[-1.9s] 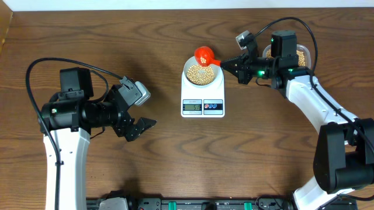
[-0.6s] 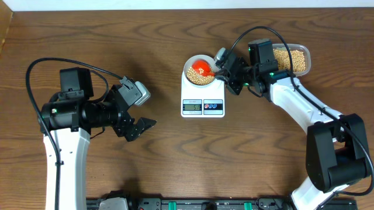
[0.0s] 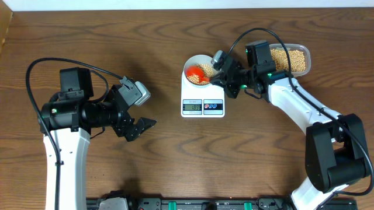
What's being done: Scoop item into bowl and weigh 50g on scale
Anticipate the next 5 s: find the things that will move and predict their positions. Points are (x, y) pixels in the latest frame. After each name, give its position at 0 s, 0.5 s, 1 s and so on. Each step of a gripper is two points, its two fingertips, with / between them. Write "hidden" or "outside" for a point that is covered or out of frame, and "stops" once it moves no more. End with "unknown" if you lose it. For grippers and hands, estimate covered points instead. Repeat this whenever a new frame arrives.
red measuring scoop: (198, 75) (200, 72) (204, 67) (208, 64) (206, 64) stops
robot's right gripper: (211, 80)/(211, 80) (215, 76)/(215, 76) (222, 70)/(222, 70) (221, 70)/(221, 70) (220, 70)/(220, 70) stops

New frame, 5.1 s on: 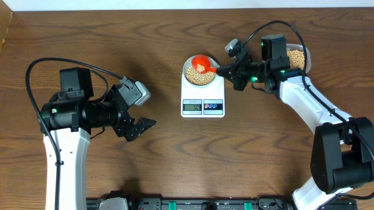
red measuring scoop: (204, 65) (210, 62) (234, 57) (273, 52) (293, 60) (298, 59) (303, 76) (287, 107) (276, 121) (277, 124) (275, 124)
robot's right gripper: (218, 71)/(218, 71) (223, 68)/(223, 68) (239, 63)/(239, 63) (287, 62)/(287, 62) (303, 71)/(303, 71) (301, 65)/(301, 65) (317, 78)/(317, 78) (290, 120)/(290, 120) (280, 126)/(280, 126) (279, 126)/(292, 133) (283, 121)/(308, 126)

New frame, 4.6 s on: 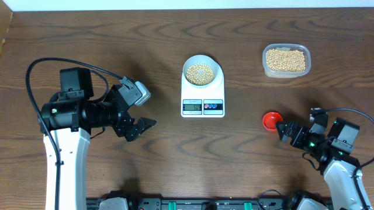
red measuring scoop: (278, 124) (275, 124) (272, 124) (268, 123) (263, 117) (265, 119) (272, 122) (265, 123) (257, 124) (261, 124) (265, 125)
robot's right gripper: (277, 124)/(297, 131) (279, 121)/(304, 124) (279, 126)/(308, 127) (260, 129)/(284, 129) (258, 119)/(282, 118) (260, 105)/(286, 100) (263, 127)/(287, 135) (255, 134)/(278, 142) (252, 126)/(274, 129) (259, 121)/(283, 123) (264, 120)/(285, 132)

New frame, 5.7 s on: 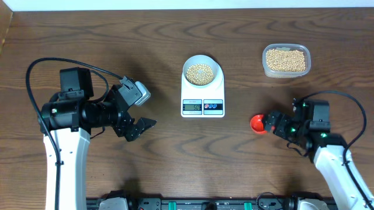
red measuring scoop: (265, 125) (274, 129) (282, 133) stops
robot's right gripper: (264, 119)/(287, 130) (275, 125)/(305, 133) (284, 123)/(316, 131) (278, 105)/(309, 113) (287, 94)/(319, 103) (291, 110)/(325, 119) (302, 128)/(336, 138) (296, 117)/(328, 124) (288, 113)/(320, 116) (285, 116)/(318, 117) (283, 116)/(317, 117)

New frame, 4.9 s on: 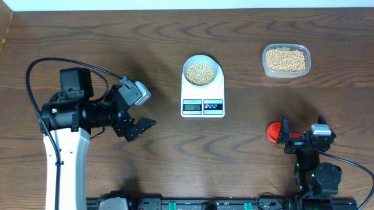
robot's left gripper: (139, 98)/(154, 122) (139, 98)/(154, 122) (139, 98)/(154, 122) (139, 98)/(154, 122) (139, 98)/(154, 122) (135, 100)/(153, 121) (113, 114)/(142, 123) (102, 119)/(135, 120) (112, 114)/(141, 115) (114, 119)/(142, 120) (111, 118)/(139, 118)

